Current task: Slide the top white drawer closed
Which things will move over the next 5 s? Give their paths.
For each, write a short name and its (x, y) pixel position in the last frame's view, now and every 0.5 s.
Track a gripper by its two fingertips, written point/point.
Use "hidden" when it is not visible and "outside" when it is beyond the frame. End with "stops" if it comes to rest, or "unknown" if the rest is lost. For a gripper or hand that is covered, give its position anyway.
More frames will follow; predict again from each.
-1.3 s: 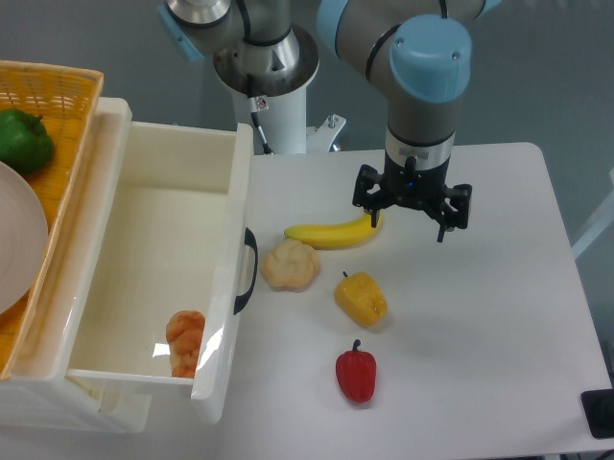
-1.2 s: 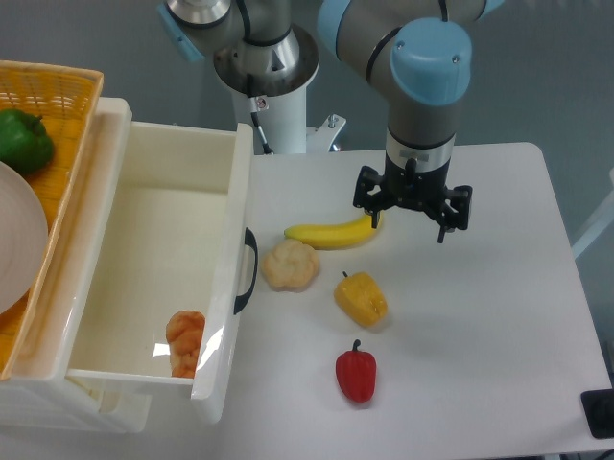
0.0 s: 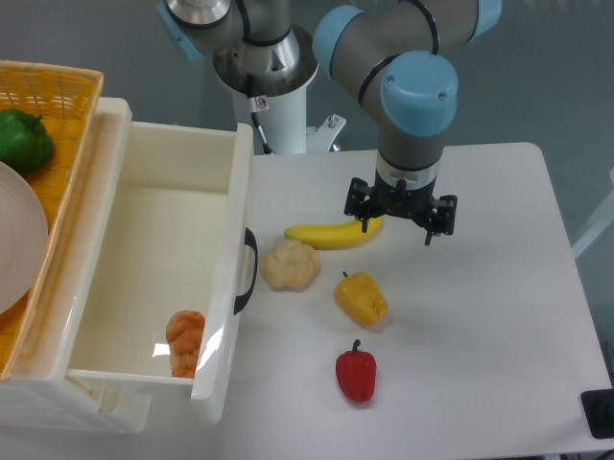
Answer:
white drawer with black handle: (163, 265) (163, 265) (163, 265) (163, 265) (163, 265) (163, 265) (163, 265) (163, 265) (161, 264) (156, 263) (147, 263)
orange braided bread: (186, 343) (186, 343) (186, 343) (186, 343) (186, 343) (186, 343) (186, 343) (186, 343) (185, 342) (179, 341) (168, 341)
gripper: (424, 239)/(367, 227) (420, 244)/(362, 239) (402, 265)/(345, 265) (394, 274)/(338, 273) (384, 279)/(328, 278) (359, 287)/(303, 285) (340, 301)/(285, 296) (332, 304)/(279, 299) (325, 306)/(271, 300) (317, 305)/(263, 298) (311, 306)/(256, 298)

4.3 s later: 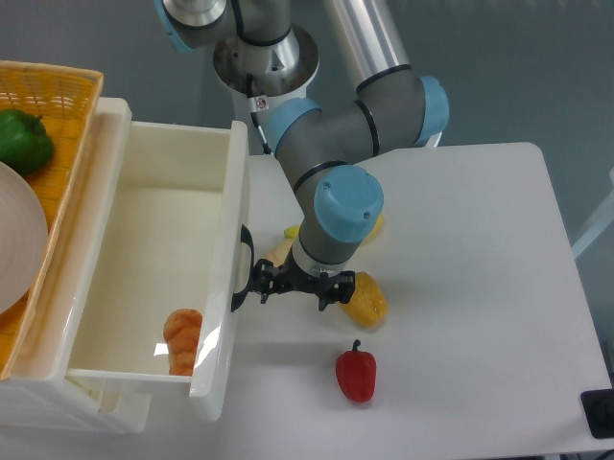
white drawer with black handle: (159, 264) (150, 263) (141, 262) (132, 262) (117, 260) (103, 259) (90, 258) (79, 256) (71, 255) stops
orange braided bread: (183, 341) (172, 341) (161, 341) (150, 340) (133, 339) (118, 338) (106, 337) hidden hidden hidden hidden
gripper: (318, 306)/(264, 299) (313, 305)/(259, 298) (303, 306)/(249, 298) (291, 307)/(235, 298) (277, 308)/(220, 299) (263, 308)/(206, 299) (250, 308)/(192, 299) (239, 309)/(181, 299) (227, 308)/(170, 297) (231, 310)/(173, 298) (291, 311)/(233, 300)

